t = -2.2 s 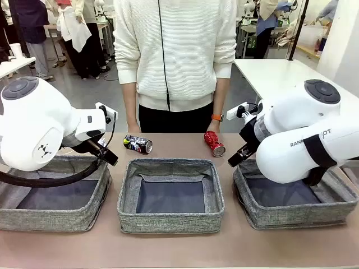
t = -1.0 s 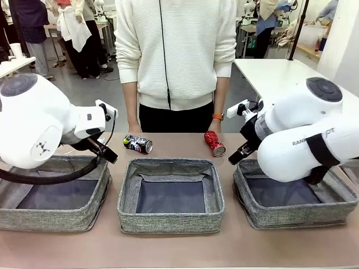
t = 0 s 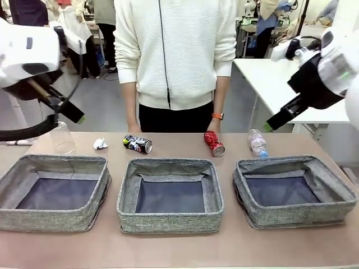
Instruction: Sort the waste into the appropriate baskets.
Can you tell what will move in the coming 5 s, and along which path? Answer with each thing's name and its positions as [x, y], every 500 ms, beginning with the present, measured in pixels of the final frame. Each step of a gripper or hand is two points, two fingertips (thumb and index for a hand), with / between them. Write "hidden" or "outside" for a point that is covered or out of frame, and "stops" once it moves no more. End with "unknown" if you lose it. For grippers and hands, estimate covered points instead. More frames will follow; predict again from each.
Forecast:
hand on the right: [207, 135]/[211, 141] [208, 135]/[212, 141] [208, 135]/[213, 141] [209, 134]/[213, 141] [219, 127]/[230, 134] [229, 120]/[247, 127] [233, 117]/[254, 124] [233, 117]/[254, 124] [232, 117]/[254, 125] stops
robot's left gripper: [79, 119]/[55, 100] [11, 103]/[5, 110] outside outside outside stops
robot's right gripper: [287, 111]/[266, 126] [311, 115]/[309, 109] [357, 157]/outside [354, 157]/outside [358, 158]/outside [358, 158]/outside [358, 158]/outside [357, 136]/[353, 126] [317, 123]/[299, 131] [301, 136]/[283, 143] [282, 134]/[263, 135]

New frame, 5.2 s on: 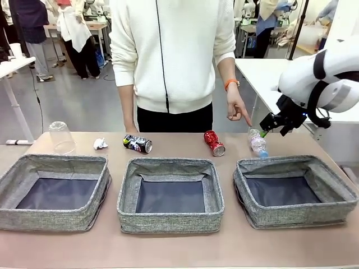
clear plastic bottle with blue cap: [258, 143] [258, 143] [258, 143] [258, 143] [262, 142] [265, 140] [284, 127] [309, 118] [307, 122] [280, 107] [176, 57]
hand on the left: [137, 138]/[133, 144] [138, 138]/[133, 144] [138, 138]/[134, 144] [139, 138]/[134, 144] [138, 138]/[134, 144] [138, 138]/[134, 144] [137, 138]/[132, 144] [133, 138]/[129, 144] [124, 137]/[119, 143] stops
hand on the right: [230, 118]/[251, 126] [230, 118]/[251, 126] [230, 118]/[251, 127] [230, 118]/[251, 127] [230, 118]/[251, 127] [230, 119]/[251, 128] [226, 122]/[244, 129] [213, 132]/[220, 135] [197, 133]/[203, 138] stops
robot's right gripper: [280, 133]/[261, 134] [272, 140]/[253, 139] [267, 143]/[248, 142] [262, 144]/[256, 144] [264, 144]/[255, 144] [263, 143]/[259, 143] [289, 124]/[283, 124] [310, 122]/[303, 123] [312, 124]/[304, 125] [285, 110]/[277, 111] [178, 70]/[168, 70]

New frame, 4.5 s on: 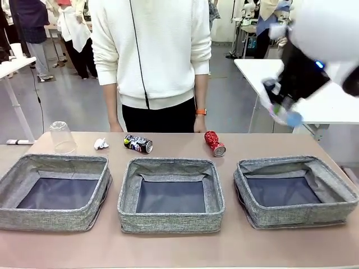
clear plastic bottle with blue cap: [280, 107] [176, 57] [169, 56] [163, 54] [166, 48] [174, 39] [183, 30] [186, 27] [186, 27] [186, 27] [214, 42]
hand on the left: [123, 136]/[118, 142] [125, 136]/[120, 142] [134, 135]/[129, 141] [143, 135]/[138, 141] stops
hand on the right: [195, 133]/[200, 139] [196, 133]/[201, 138] [205, 135]/[210, 140] [213, 137]/[218, 143] [216, 137]/[221, 143] [214, 137]/[219, 143] [213, 136]/[218, 143] [218, 134]/[227, 142] [227, 129]/[244, 141] [236, 125]/[260, 140] [236, 125]/[261, 139]
robot's right gripper: [285, 110]/[277, 111] [178, 70]/[168, 70] [143, 75]/[132, 76] [152, 73]/[140, 74] [194, 33]/[183, 34] stops

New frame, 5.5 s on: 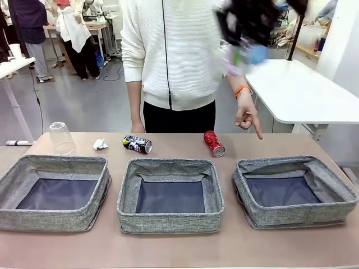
clear plastic bottle with blue cap: [242, 57] [262, 96] [282, 135] [301, 174] [283, 186] [273, 190] stops
hand on the left: [144, 133]/[139, 140] [144, 133]/[139, 140] [144, 133]/[139, 140] [144, 133]/[140, 140] [144, 133]/[139, 140] [143, 134]/[138, 140] [134, 134]/[129, 140] [127, 135]/[122, 141] [126, 135]/[121, 141] [130, 134]/[125, 141] [136, 133]/[131, 139]
hand on the right: [237, 124]/[261, 139] [237, 124]/[262, 138] [238, 124]/[263, 138] [239, 123]/[264, 137] [239, 123]/[264, 137] [233, 118]/[247, 129] [213, 126]/[219, 132] [197, 135]/[202, 141] [195, 135]/[200, 142] [198, 136]/[203, 142] [201, 137]/[207, 143]
robot's right gripper: [243, 62]/[234, 63] [319, 156]/[311, 154] [309, 181]/[301, 178] [311, 179]/[294, 172] [312, 176]/[291, 167] [319, 175]/[288, 162] [297, 161]/[273, 141] [291, 125]/[293, 86] [330, 134]/[342, 96] [326, 136]/[337, 99] [326, 135]/[337, 98]

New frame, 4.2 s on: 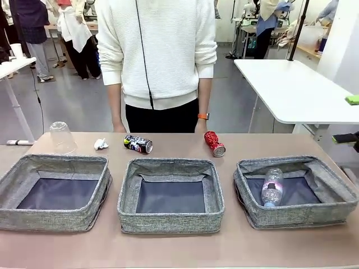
hand on the left: [126, 135]/[121, 141] [132, 134]/[128, 140] [139, 133]/[134, 139] [152, 114]/[146, 124] [153, 112]/[143, 124] stops
hand on the right: [195, 136]/[200, 142] [199, 136]/[204, 142] [203, 137]/[208, 143] [204, 138]/[209, 144] [205, 137]/[211, 144] [206, 137]/[211, 143] [206, 137]/[211, 143] [207, 137]/[212, 143] stops
robot's left gripper: outside outside outside outside outside outside outside [75, 137]/[70, 120] [74, 138]/[68, 122] [89, 147]/[91, 127] [113, 136]/[121, 119]
robot's right gripper: [334, 138]/[346, 102] [326, 136]/[337, 99] stops

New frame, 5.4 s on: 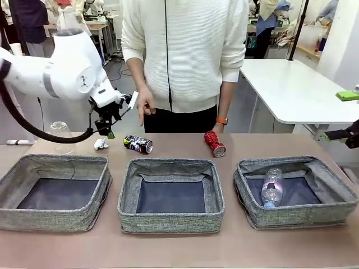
black soda can: [137, 144] [137, 144] [137, 144] [137, 144] [137, 143] [135, 140] [128, 134] [126, 134] [124, 135] [142, 106] [166, 69]
hand on the left: [154, 113]/[141, 126] [155, 113]/[142, 126] [155, 114]/[144, 126] [155, 114]/[144, 126] [155, 114]/[145, 127] [155, 114]/[144, 127] [146, 122]/[149, 129] [136, 127]/[135, 134] [126, 132]/[122, 139] [129, 134]/[125, 140] [136, 135]/[131, 141]
hand on the right: [210, 138]/[215, 145] [210, 138]/[215, 144] [210, 138]/[215, 144] [210, 138]/[215, 144] [210, 138]/[215, 144] [210, 138]/[215, 144] [205, 137]/[210, 143] [199, 136]/[204, 142] [193, 135]/[198, 141] [196, 135]/[201, 141] [201, 135]/[206, 142]
robot's left gripper: [110, 137]/[118, 120] [115, 142]/[122, 126] [128, 146]/[133, 131] [130, 149]/[133, 141] [131, 146]/[132, 144] [129, 145]/[132, 139] [123, 142]/[125, 135] [117, 143]/[115, 135] [117, 144]/[116, 137] [160, 127]/[153, 120] [181, 84]/[165, 84]

